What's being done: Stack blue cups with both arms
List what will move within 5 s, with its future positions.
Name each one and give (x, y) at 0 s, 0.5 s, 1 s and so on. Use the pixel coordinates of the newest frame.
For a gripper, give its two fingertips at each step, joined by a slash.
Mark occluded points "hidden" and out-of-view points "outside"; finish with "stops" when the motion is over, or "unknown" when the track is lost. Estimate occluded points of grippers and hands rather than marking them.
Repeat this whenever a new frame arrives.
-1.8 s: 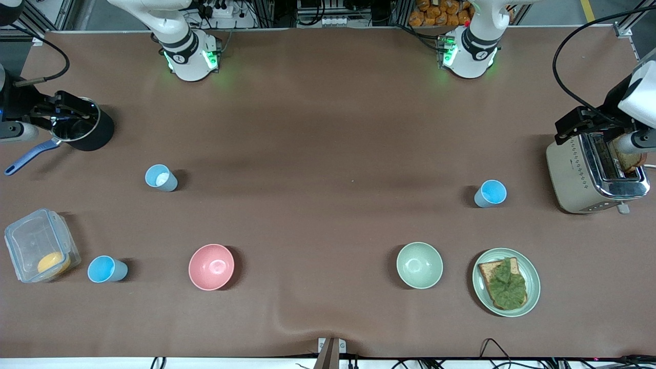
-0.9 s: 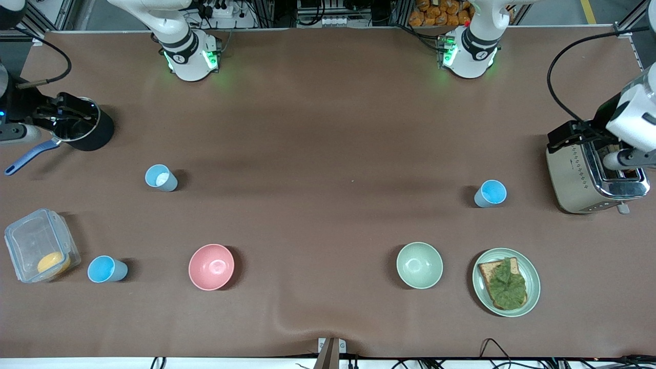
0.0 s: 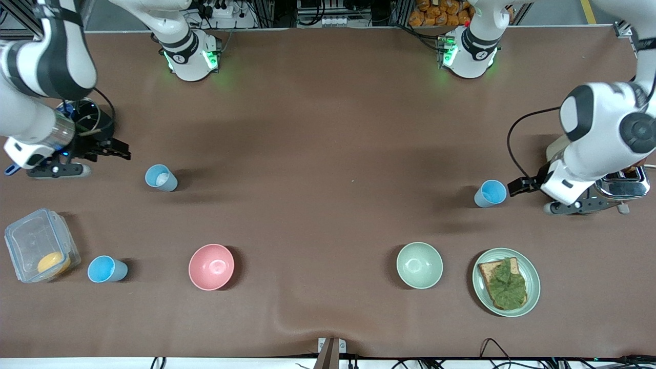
pale blue cup: (161, 177) (161, 177) (161, 177) (161, 177) (158, 181) (153, 177) (161, 172) (207, 167) (283, 159) (317, 163) (318, 166)
bright blue cup: (490, 194) (490, 194) (490, 194) (490, 194) (489, 194) (494, 189) (503, 175) (506, 150) (491, 147) (473, 145) (455, 146)
robot's left gripper: (512, 194)/(544, 190) (497, 196)/(525, 192) (493, 195)/(520, 192) (495, 194)/(505, 193) (499, 194)/(500, 194) (507, 194)/(508, 193) (511, 178)/(512, 178) (523, 150)/(524, 150) (504, 148)/(506, 148) (487, 146)/(488, 146) (471, 150)/(472, 150)
robot's right gripper: (97, 158)/(128, 156) (112, 172)/(141, 171) (120, 179)/(147, 179) (128, 181)/(153, 181) (142, 180)/(149, 181) (147, 178)/(148, 178) (137, 170)/(138, 170) (194, 166)/(195, 166) (277, 155)/(278, 155) (309, 160)/(310, 160) (306, 162)/(313, 164)

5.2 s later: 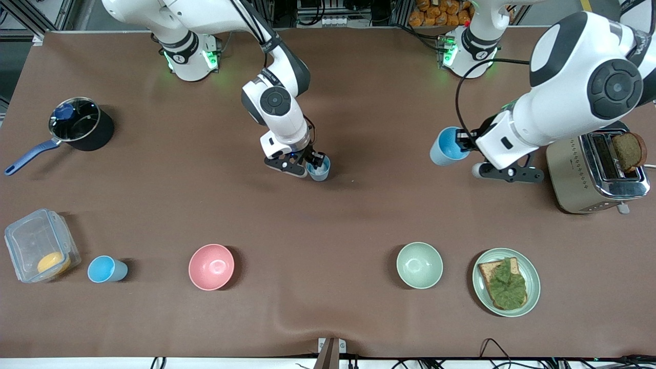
bright blue cup: (449, 147) (423, 146) (352, 151) (338, 155) (325, 160) (317, 163) stops
robot's left gripper: (464, 149)/(465, 149) (438, 147)/(439, 147) (363, 149)/(364, 149) (332, 152)/(333, 151) (326, 154)/(327, 154) (325, 156)/(326, 156) (316, 162)/(331, 159) (361, 173)/(393, 162) (421, 186)/(454, 170) (489, 169)/(527, 154) (543, 149)/(585, 140)
robot's right gripper: (302, 162)/(315, 166) (275, 164)/(298, 173) (201, 172)/(231, 177) (88, 159)/(122, 162) (53, 153)/(89, 154) (62, 160)/(97, 161) (66, 163)/(100, 165) (69, 165)/(103, 166) (70, 164)/(104, 166) (61, 164)/(99, 164) (60, 164)/(98, 163)

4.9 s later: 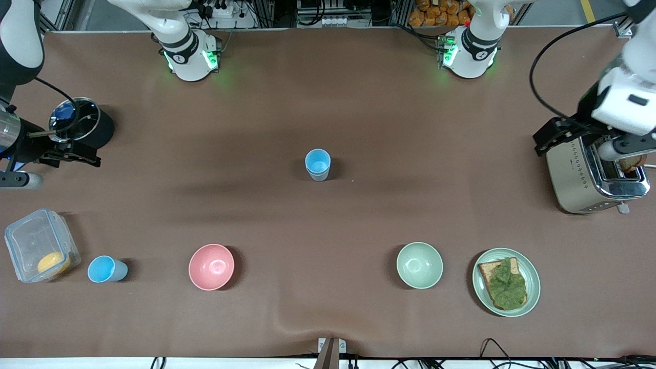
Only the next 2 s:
robot's left gripper: (539, 153)/(582, 143) (556, 140)/(599, 135) (555, 136)/(598, 132) stops

